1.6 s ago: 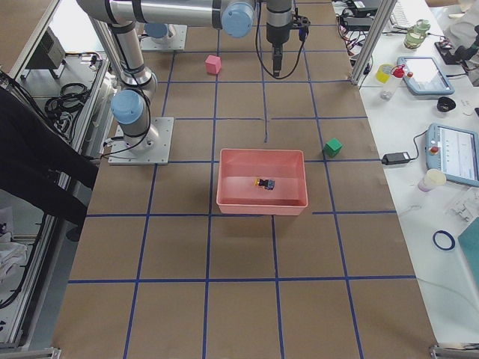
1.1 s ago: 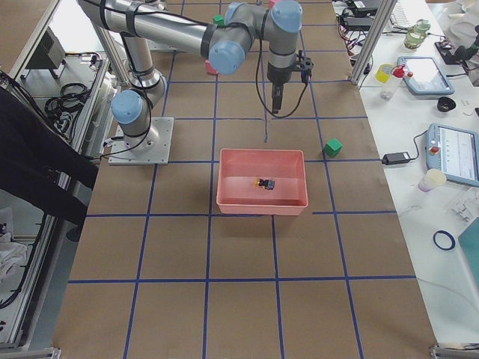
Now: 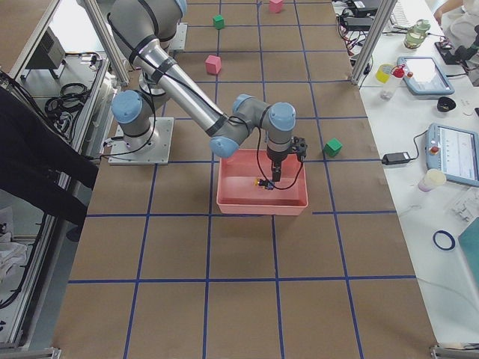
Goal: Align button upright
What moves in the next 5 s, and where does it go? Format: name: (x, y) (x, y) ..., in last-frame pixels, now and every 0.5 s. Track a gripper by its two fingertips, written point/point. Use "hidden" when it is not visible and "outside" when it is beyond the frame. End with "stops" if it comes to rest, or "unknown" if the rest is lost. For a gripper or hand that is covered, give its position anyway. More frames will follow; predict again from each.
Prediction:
yellow-capped black push button: (265, 183) (265, 183) (265, 183) (265, 183) (265, 183) (265, 183) (265, 183) (264, 182) (265, 175) (273, 156) (276, 134)
robot's right gripper: (275, 162)/(275, 181) (272, 166)/(273, 184) (270, 169)/(271, 187) (269, 170)/(269, 188) (269, 172)/(270, 190) (269, 173)/(269, 191) (268, 176)/(268, 190) (265, 179)/(266, 187) (267, 177)/(267, 185) (274, 163)/(274, 171) (284, 118)/(285, 125)

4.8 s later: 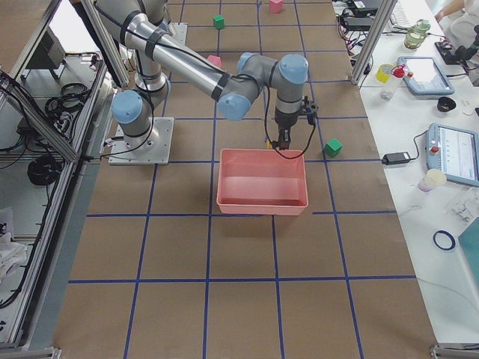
yellow-capped black push button: (278, 144) (274, 116) (270, 88) (266, 69) (266, 74) stops
robot's left gripper: outside outside outside outside outside outside outside outside (253, 13)/(256, 20) (254, 30)/(256, 38) (254, 39)/(254, 48)
robot's right gripper: (281, 139)/(282, 147) (281, 83)/(280, 89) (272, 66)/(272, 71) (270, 69)/(270, 74) (268, 72)/(269, 77) (267, 70)/(268, 79) (267, 58)/(271, 71) (269, 54)/(272, 69) (261, 43)/(263, 58) stops

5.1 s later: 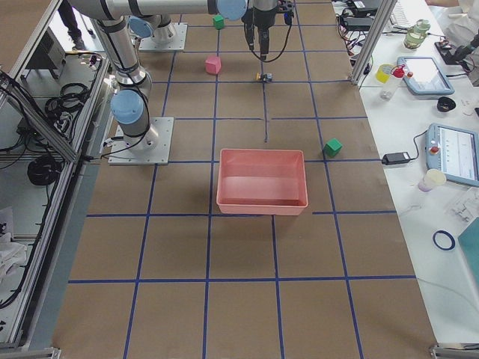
yellow-capped black push button: (264, 77) (264, 77) (264, 77) (264, 77) (264, 77) (264, 77) (264, 77) (264, 77) (266, 72) (267, 65) (269, 59)
robot's left gripper: (254, 41)/(253, 50) (251, 50)/(249, 60) (251, 56)/(249, 65) (255, 60)/(253, 69) (257, 65)/(256, 74) (259, 70)/(259, 79) (259, 73)/(259, 81) (262, 75)/(261, 80) (262, 75)/(261, 81) (263, 75)/(262, 78) (266, 57)/(265, 61)

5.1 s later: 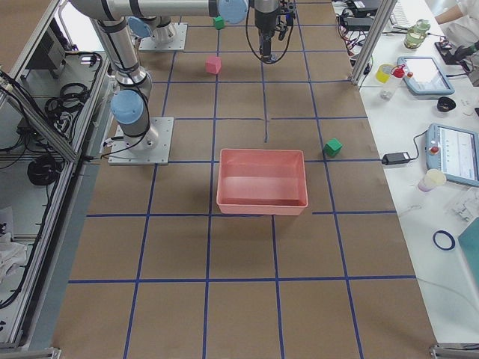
robot's left gripper: (267, 54)/(265, 58) (270, 43)/(266, 47) (263, 35)/(258, 37) (259, 29)/(254, 31) (263, 33)/(258, 35) (266, 45)/(261, 46) (269, 49)/(263, 50) (268, 52)/(262, 52) (267, 55)/(261, 55) stops

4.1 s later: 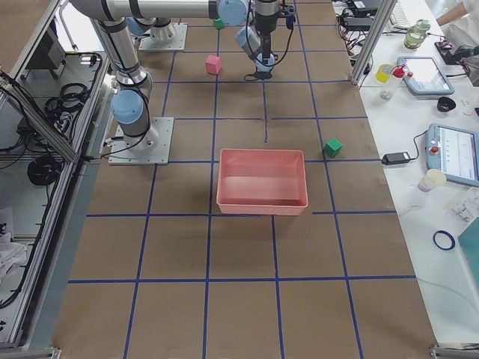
robot's left gripper: (267, 56)/(261, 55) (267, 57)/(261, 56) (266, 58)/(260, 57) (267, 58)/(257, 58) (268, 51)/(257, 51) (269, 36)/(258, 37) (269, 16)/(258, 19) outside/(259, 8) outside outside outside

